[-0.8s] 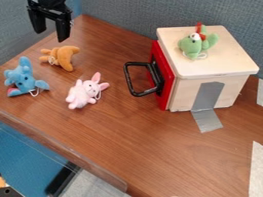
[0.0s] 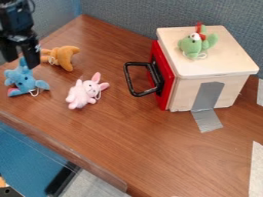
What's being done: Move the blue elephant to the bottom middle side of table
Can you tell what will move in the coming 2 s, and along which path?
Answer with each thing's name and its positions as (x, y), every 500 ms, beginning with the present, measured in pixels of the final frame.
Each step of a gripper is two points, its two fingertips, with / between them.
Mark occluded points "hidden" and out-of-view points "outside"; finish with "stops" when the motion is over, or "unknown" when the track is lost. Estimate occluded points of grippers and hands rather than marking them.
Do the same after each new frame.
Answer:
blue plush elephant: (24, 78) (22, 78) (27, 79) (62, 101) (83, 115)
black robot gripper: (11, 61)/(34, 67) (8, 75)/(25, 81) (13, 84)/(22, 88) (46, 104)/(53, 111) (66, 116)/(71, 124)

